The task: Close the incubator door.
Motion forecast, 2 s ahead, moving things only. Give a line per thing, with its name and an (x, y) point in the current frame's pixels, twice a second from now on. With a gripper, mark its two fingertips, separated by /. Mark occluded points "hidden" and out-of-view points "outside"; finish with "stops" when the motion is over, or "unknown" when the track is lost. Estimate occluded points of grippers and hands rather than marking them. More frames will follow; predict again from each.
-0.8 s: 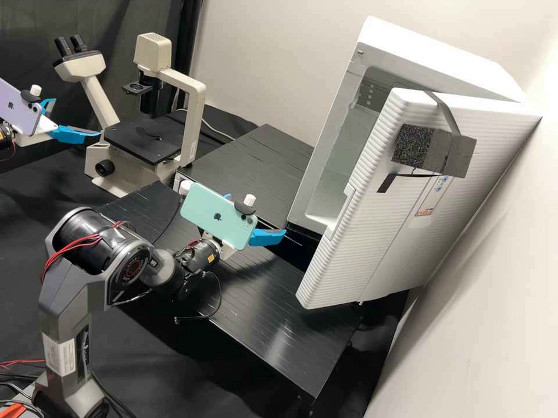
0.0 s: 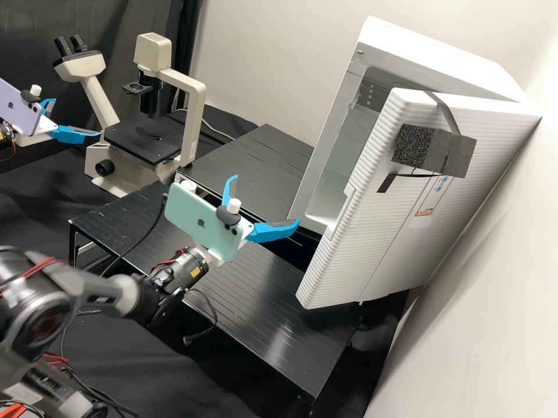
white ribbed incubator door: (410, 193) (410, 193) (407, 188) (403, 178) (401, 172)
right gripper: (237, 176)/(299, 220) (266, 185)/(329, 250) (271, 184)/(333, 249) (260, 175)/(321, 229) (254, 170)/(313, 217)

